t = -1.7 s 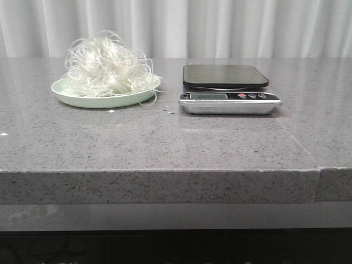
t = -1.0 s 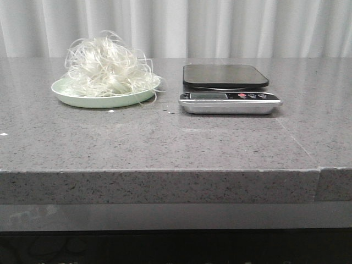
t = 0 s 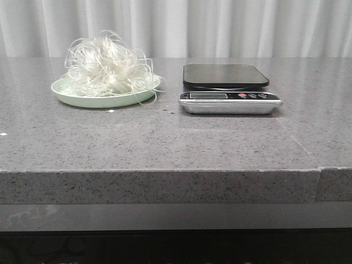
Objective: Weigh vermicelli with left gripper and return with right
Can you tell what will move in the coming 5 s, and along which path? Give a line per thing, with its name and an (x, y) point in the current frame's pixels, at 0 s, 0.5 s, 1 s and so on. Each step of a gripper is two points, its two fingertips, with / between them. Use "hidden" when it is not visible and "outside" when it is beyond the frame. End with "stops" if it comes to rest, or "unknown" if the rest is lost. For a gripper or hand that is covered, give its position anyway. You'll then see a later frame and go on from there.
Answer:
white vermicelli bundle: (109, 68) (109, 68) (109, 68) (109, 68) (109, 68) (110, 69) (110, 69) (109, 68) (130, 29) (193, 7) (223, 18)
left black gripper: outside outside outside outside outside (107, 66)/(71, 62) (104, 67)/(80, 65) (100, 64)/(91, 64) outside outside outside

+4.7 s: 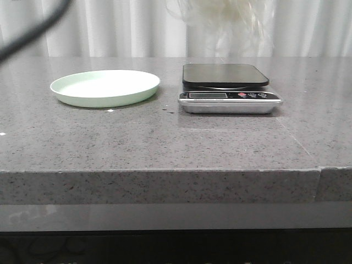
white vermicelli bundle: (225, 9) (221, 24) (217, 40) (214, 50) (214, 50) (214, 50) (214, 50) (214, 50) (214, 51) (213, 52) (196, 11)
right black gripper: outside outside outside outside outside outside outside outside (198, 37)/(229, 31) (210, 44)/(216, 43) outside

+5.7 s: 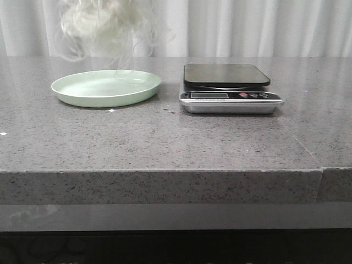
white vermicelli bundle: (107, 21) (109, 51) (109, 67) stops

